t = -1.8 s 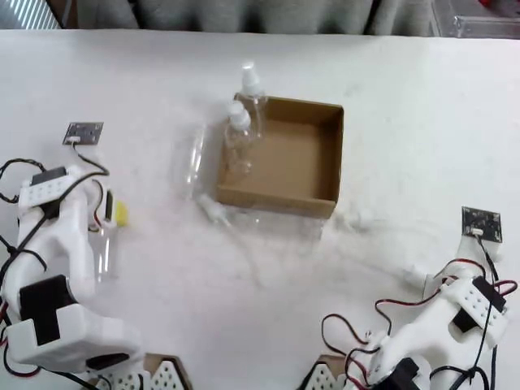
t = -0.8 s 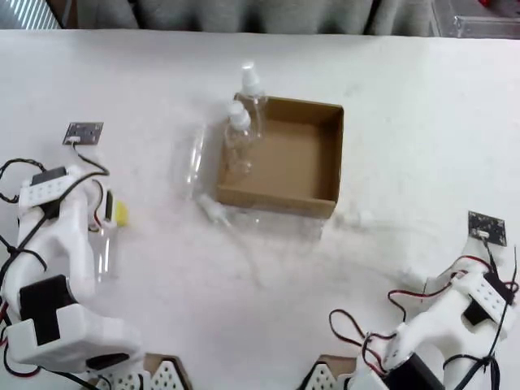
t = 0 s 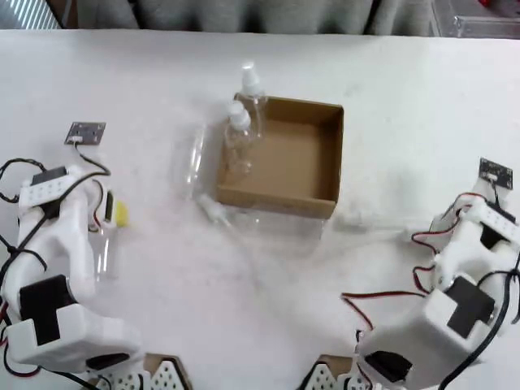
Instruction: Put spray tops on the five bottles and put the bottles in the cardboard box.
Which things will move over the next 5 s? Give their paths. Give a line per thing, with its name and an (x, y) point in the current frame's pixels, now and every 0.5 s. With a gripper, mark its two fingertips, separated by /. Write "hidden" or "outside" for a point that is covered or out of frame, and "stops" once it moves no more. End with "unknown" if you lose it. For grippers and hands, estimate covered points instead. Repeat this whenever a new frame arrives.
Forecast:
clear plastic bottle: (103, 242) (104, 242) (104, 242) (106, 242) (109, 241) (109, 241) (109, 240) (109, 240) (110, 240) (110, 240) (103, 218)
white spray top with tube: (405, 236) (404, 233) (403, 231) (401, 228) (400, 222) (399, 224) (398, 221) (398, 221) (398, 221) (398, 219) (406, 205)
left gripper: (86, 218)/(125, 218) (87, 218)/(126, 218) (88, 218)/(127, 218) (91, 217)/(129, 218) (95, 216)/(134, 218) (95, 216)/(134, 218) (95, 216)/(134, 218) (96, 216)/(135, 218) (97, 216)/(135, 219) (97, 216)/(135, 219) (87, 203)/(129, 206)
right gripper: (431, 236)/(440, 223) (425, 228)/(435, 227) (419, 219)/(429, 231) (412, 212)/(422, 233) (402, 208)/(414, 230) (400, 213)/(414, 233) (396, 214)/(411, 230) (395, 214)/(410, 230) (395, 214)/(409, 230) (392, 211)/(407, 227) (400, 196)/(417, 208)

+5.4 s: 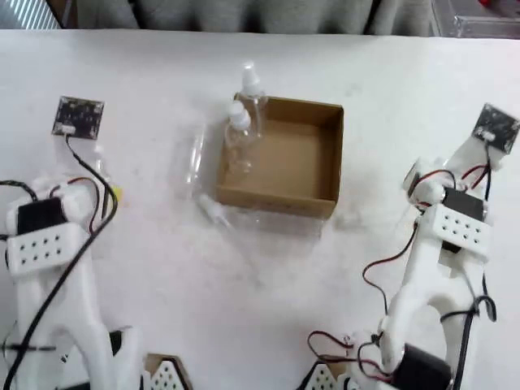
clear plastic bottle: (94, 188) (140, 187) (186, 186) (205, 190) (193, 194) (190, 188) stops
white spray top with tube: (419, 188) (400, 122) (381, 56) (303, 17) (196, 20) (179, 24) (162, 23) (167, 61) (172, 100) (178, 130) (180, 134)
left gripper: (73, 185)/(120, 189) (120, 177)/(167, 190) (166, 168)/(213, 191) (188, 166)/(236, 193) (177, 168)/(225, 191) (173, 160)/(220, 183) (169, 157)/(217, 182) (168, 157)/(217, 179) (167, 157)/(216, 176) stops
right gripper: (411, 175)/(432, 184) (382, 108)/(419, 113) (352, 41)/(406, 42) (270, 0)/(327, 0) (167, 6)/(214, 0) (151, 15)/(197, 0) (135, 15)/(179, 0) (143, 58)/(181, 42) (150, 102)/(183, 83) (156, 135)/(188, 112) (164, 123)/(195, 98)

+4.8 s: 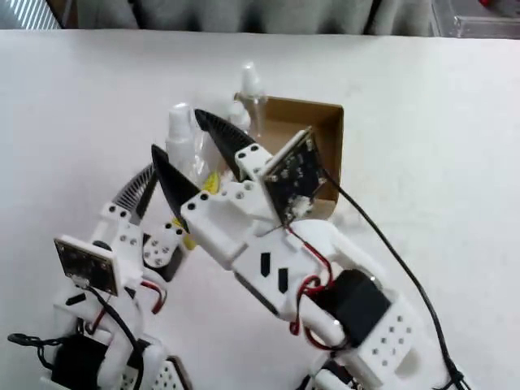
clear plastic bottle: (187, 188) (187, 188) (187, 188) (187, 188) (187, 188) (190, 185) (187, 187) (187, 187) (188, 181) (188, 168) (184, 146)
white spray top with tube: (181, 134) (178, 134) (178, 134) (179, 136) (178, 136) (184, 130) (180, 136) (178, 137) (179, 135) (179, 122) (179, 95)
left gripper: (167, 157)/(216, 172) (167, 157)/(216, 175) (167, 157)/(216, 175) (167, 157)/(216, 175) (167, 157)/(216, 175) (171, 158)/(219, 175) (167, 158)/(216, 175) (167, 158)/(216, 175) (168, 153)/(218, 169) (167, 142)/(217, 156) (163, 123)/(212, 135)
right gripper: (153, 145)/(195, 110) (180, 89)/(194, 80) (142, 63)/(152, 59) (170, 97)/(179, 93) (165, 97)/(174, 93) (181, 85)/(190, 84) (178, 102)/(188, 99) (171, 106)/(180, 102) (277, 130)/(287, 127) (349, 163)/(360, 161) (370, 210)/(382, 210)

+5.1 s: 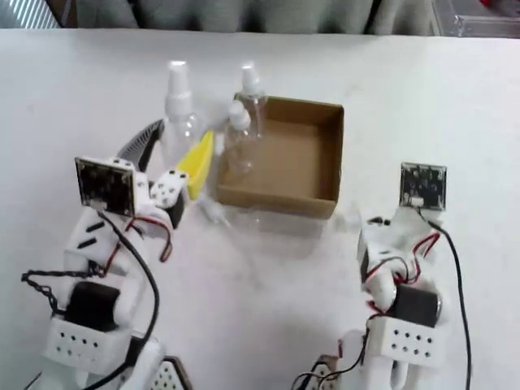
clear plastic bottle: (184, 141) (206, 132) (225, 133) (229, 136) (233, 139) (238, 149) (240, 149) (232, 139) (234, 145) stops
white spray top with tube: (179, 89) (202, 78) (219, 81) (222, 86) (225, 91) (233, 105) (235, 106) (224, 94) (229, 102) stops
clear bottle with spray top: (240, 140) (240, 140) (240, 140) (240, 140) (240, 140) (240, 140) (241, 138) (240, 138) (245, 131) stops
left gripper: (162, 119)/(211, 131) (187, 107)/(232, 118) (206, 111)/(246, 119) (211, 114)/(251, 123) (215, 116)/(255, 126) (221, 126)/(259, 136) (224, 124)/(262, 135) (216, 115)/(254, 124) (220, 121)/(257, 130) stops
right gripper: (374, 219)/(386, 220) (379, 239)/(390, 241) stops

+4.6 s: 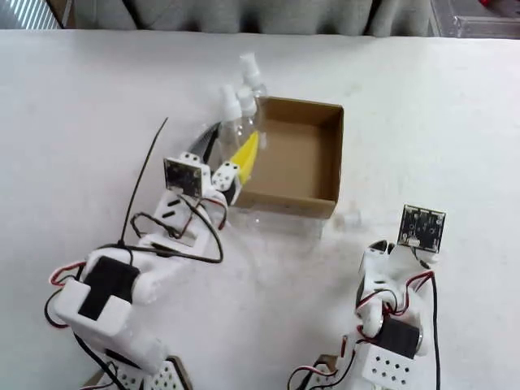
clear plastic bottle: (235, 146) (235, 147) (235, 148) (236, 149) (232, 153) (232, 163) (231, 167) (233, 170) stops
white spray top with tube: (230, 104) (231, 105) (232, 106) (232, 106) (231, 111) (228, 124) (227, 130) (232, 135) stops
left gripper: (221, 122)/(258, 132) (221, 123)/(258, 133) (221, 124)/(258, 134) (221, 125)/(258, 136) (219, 129)/(255, 140) (219, 139)/(256, 149) (219, 144)/(256, 156) (218, 150)/(262, 166) (215, 155)/(261, 172) (211, 164)/(257, 182) (203, 177)/(251, 194)

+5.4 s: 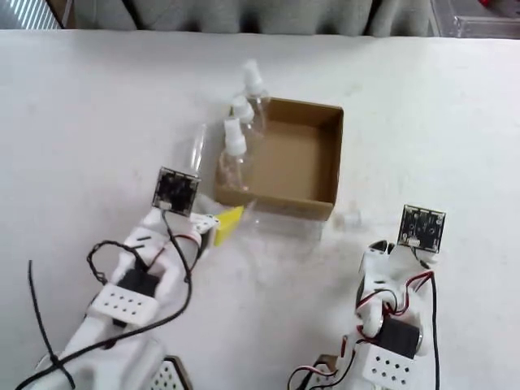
left gripper: (192, 192)/(243, 206) (161, 206)/(212, 213) (163, 219)/(211, 219) (168, 222)/(216, 219) (174, 219)/(221, 214) (175, 212)/(222, 206) (175, 199)/(225, 193) (179, 215)/(224, 211) (188, 214)/(227, 211) (189, 214)/(228, 209) (190, 213)/(229, 206)

